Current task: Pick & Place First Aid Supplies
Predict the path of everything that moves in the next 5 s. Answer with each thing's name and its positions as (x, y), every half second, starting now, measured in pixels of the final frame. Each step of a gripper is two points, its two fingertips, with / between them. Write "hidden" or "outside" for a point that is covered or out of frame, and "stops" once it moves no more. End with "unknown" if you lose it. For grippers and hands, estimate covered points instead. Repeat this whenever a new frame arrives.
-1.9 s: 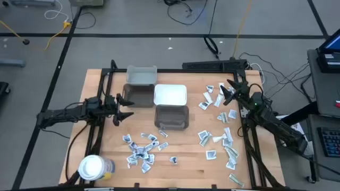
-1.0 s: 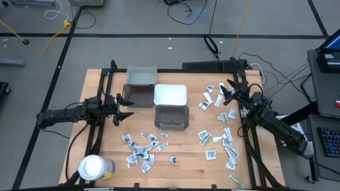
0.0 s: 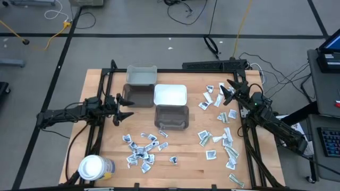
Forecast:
robot's right gripper: (223, 84)/(229, 79) (223, 84)/(229, 79) (225, 82)/(231, 77) (232, 70)/(239, 68) (233, 72)/(241, 74) (229, 85)/(237, 86) (223, 95)/(232, 95) (226, 103)/(236, 102) (224, 108)/(233, 106) (220, 111)/(228, 109) (217, 112)/(224, 110)

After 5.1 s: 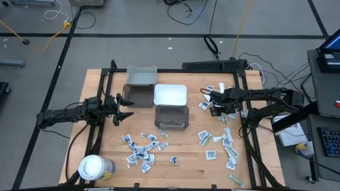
long white-green sachet: (225, 118) (225, 119) (225, 119) (222, 117) (221, 117) (220, 116) (220, 113) hidden hidden (192, 110) (180, 115)
robot's right gripper: (218, 113)/(225, 112) (220, 115)/(223, 114) (222, 114)/(223, 113) (219, 112)/(221, 112) (217, 112)/(220, 111) (218, 112)/(219, 112) (218, 109)/(218, 109) (224, 106)/(224, 106) (215, 111)/(215, 111) (184, 110)/(184, 110) (171, 116)/(171, 116)

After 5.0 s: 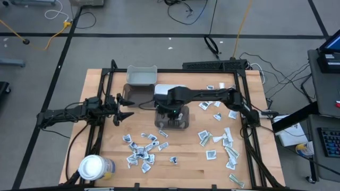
long white-green sachet: (180, 115) (180, 118) hidden (173, 118) stops
robot's right gripper: (172, 115)/(172, 115) (170, 119)/(170, 119) (170, 119)/(170, 112) (177, 119)/(176, 111) (207, 126)/(203, 119) (215, 130)/(211, 122) (213, 134)/(209, 127) (211, 138)/(207, 131) (208, 138)/(205, 133) (210, 137)/(208, 133) (214, 132)/(214, 132)

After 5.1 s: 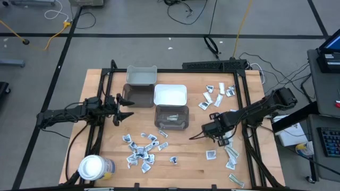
long white-green sachet: hidden hidden hidden (174, 116) (168, 120) stops
robot's right gripper: (214, 131)/(214, 131) (215, 125)/(215, 125) (202, 119)/(202, 118) (178, 109)/(178, 109) (175, 118)/(175, 118) (173, 120)/(173, 118) (172, 120)/(173, 114) (184, 123)/(184, 115) (209, 130)/(209, 123) (225, 131)/(224, 124) (224, 136)/(223, 129)

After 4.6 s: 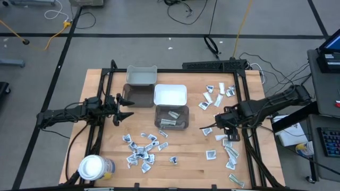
crumpled long white sachet: (222, 137) hidden hidden hidden hidden hidden hidden hidden (178, 118) (174, 120) (175, 122)
robot's right gripper: (226, 132)/(225, 125) (224, 137)/(223, 130) (222, 139)/(221, 132) (222, 139)/(222, 135) (224, 138)/(224, 137) (226, 131)/(226, 130) (220, 126)/(220, 126) (200, 121)/(200, 121) (182, 118)/(182, 117) (175, 121)/(175, 120) (175, 122)/(176, 118)

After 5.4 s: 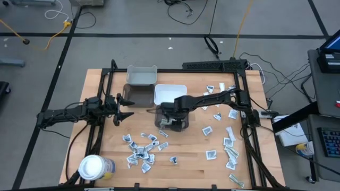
robot's right gripper: (174, 122)/(176, 114) (172, 112)/(177, 108) (183, 115)/(190, 112) (205, 123)/(212, 120) (221, 123)/(228, 120) (226, 125)/(233, 122) (225, 131)/(232, 128) (227, 133)/(232, 131) (229, 132)/(229, 132) (233, 127)/(233, 127) (234, 125)/(234, 125)

